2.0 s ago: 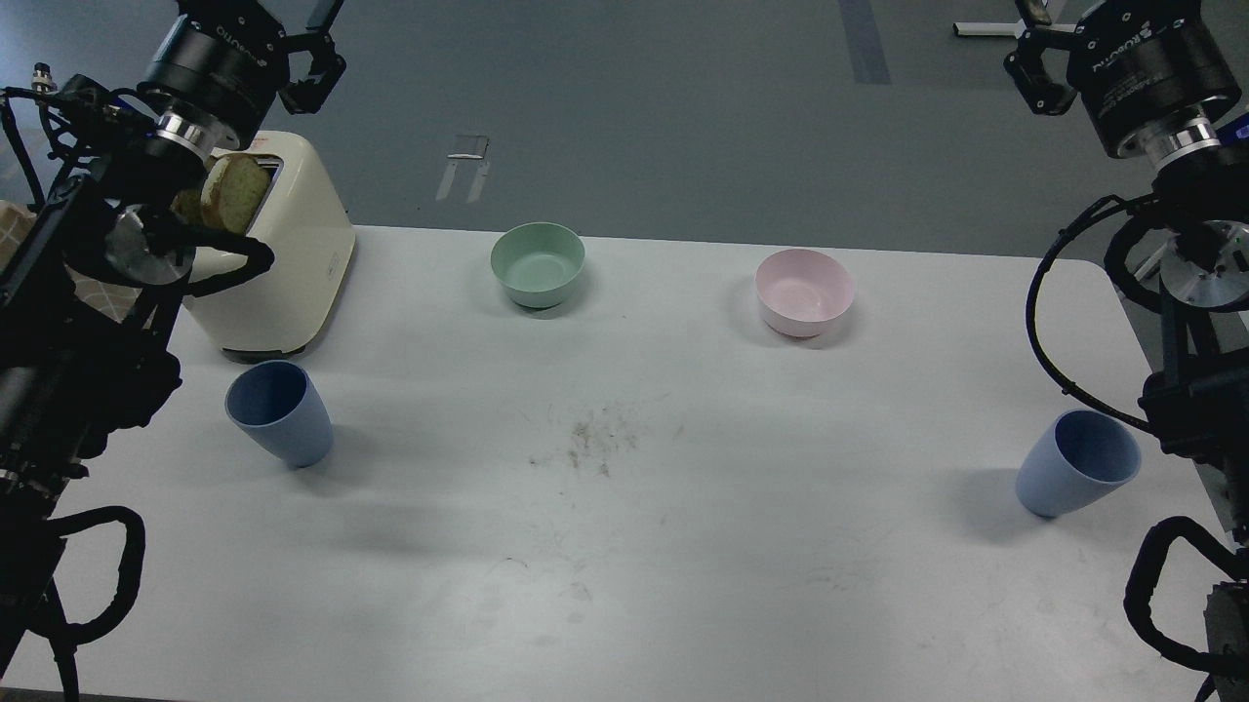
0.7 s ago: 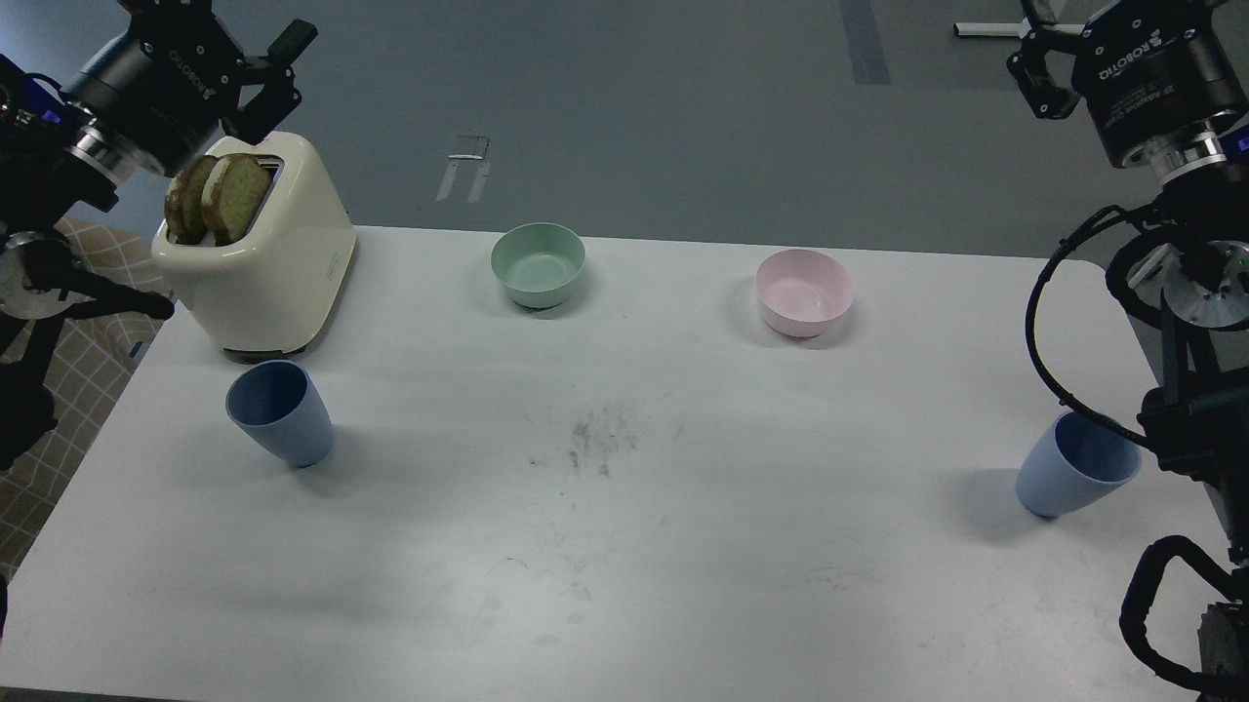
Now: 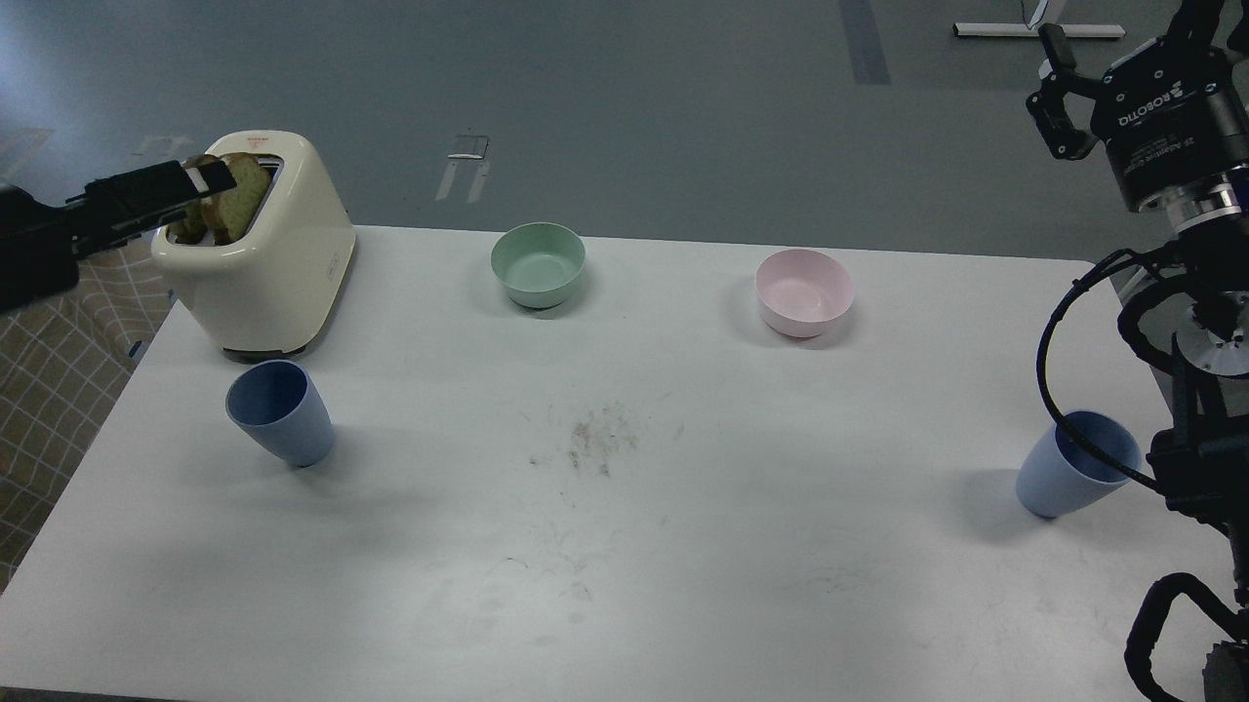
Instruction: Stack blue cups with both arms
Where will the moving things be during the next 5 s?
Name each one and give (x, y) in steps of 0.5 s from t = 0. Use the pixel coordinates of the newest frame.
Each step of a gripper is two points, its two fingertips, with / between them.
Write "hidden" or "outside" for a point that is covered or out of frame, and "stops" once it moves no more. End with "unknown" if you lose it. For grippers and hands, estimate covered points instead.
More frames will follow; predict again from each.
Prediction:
blue cup: (281, 413) (283, 413) (285, 413) (328, 361) (374, 304) (497, 284) (646, 388) (663, 444) stops
robot's left gripper: (224, 172)/(179, 203) (250, 366)/(190, 352) (262, 387)/(221, 381) (239, 385)/(238, 385) (269, 331)/(269, 331) (490, 241)/(490, 241) (643, 349)/(643, 349) (651, 404)/(651, 403) (662, 423)/(630, 371) (692, 308)/(634, 273) outside/(432, 32)
robot's right gripper: outside/(1057, 15) outside/(1098, 37) outside/(1118, 53) outside/(1139, 68) outside/(1151, 80) outside/(1193, 109) outside outside outside outside outside

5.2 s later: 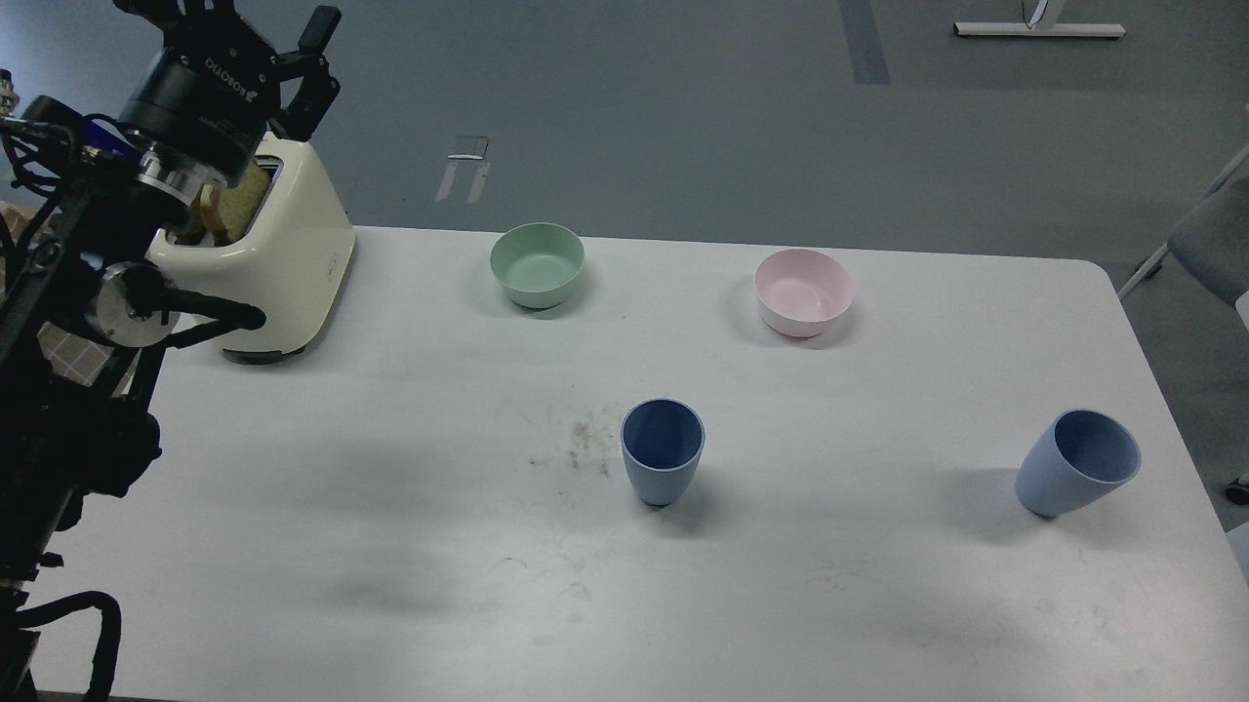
blue cup: (1077, 464) (1077, 464) (1077, 464) (1075, 464) (1073, 464) (1071, 464) (1061, 451) (1041, 365) (861, 255) (747, 273) (682, 326)
robot's left gripper: outside/(331, 4) outside/(313, 15) outside/(327, 50) outside/(341, 39) outside/(343, 36) outside/(344, 33) outside/(344, 33) outside/(342, 27) outside/(342, 30) outside/(333, 35) outside/(332, 34)
robot's right gripper: outside (1112, 284)/(1182, 302) (1091, 390)/(1158, 400) (1103, 429)/(1143, 434) (1104, 432)/(1131, 436) (1108, 435)/(1121, 437) (1113, 443)/(1113, 443) (1098, 360)/(1098, 360) (920, 163)/(920, 163) (733, 260)/(733, 260) (701, 297)/(701, 297)

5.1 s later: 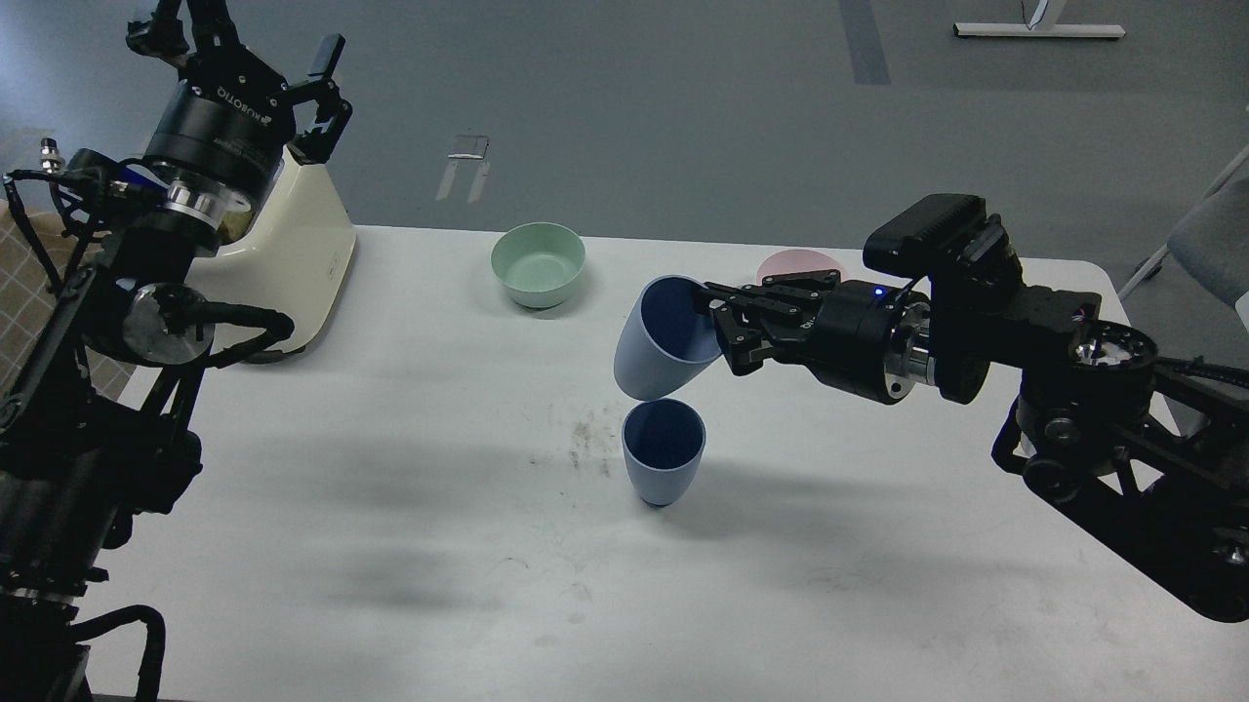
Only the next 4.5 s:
blue cup: (667, 337) (662, 351) (666, 363) (675, 371) (680, 379) (682, 387) (685, 393) (674, 421) (671, 425) (664, 429)
robot's right gripper: (696, 296)/(696, 296) (689, 310)/(689, 310) (704, 328)/(704, 328) (704, 334)/(704, 334) (704, 341)/(704, 341) (706, 346)/(706, 346) (704, 355)/(712, 349) (690, 369)/(730, 342) (717, 96)/(789, 96) outside

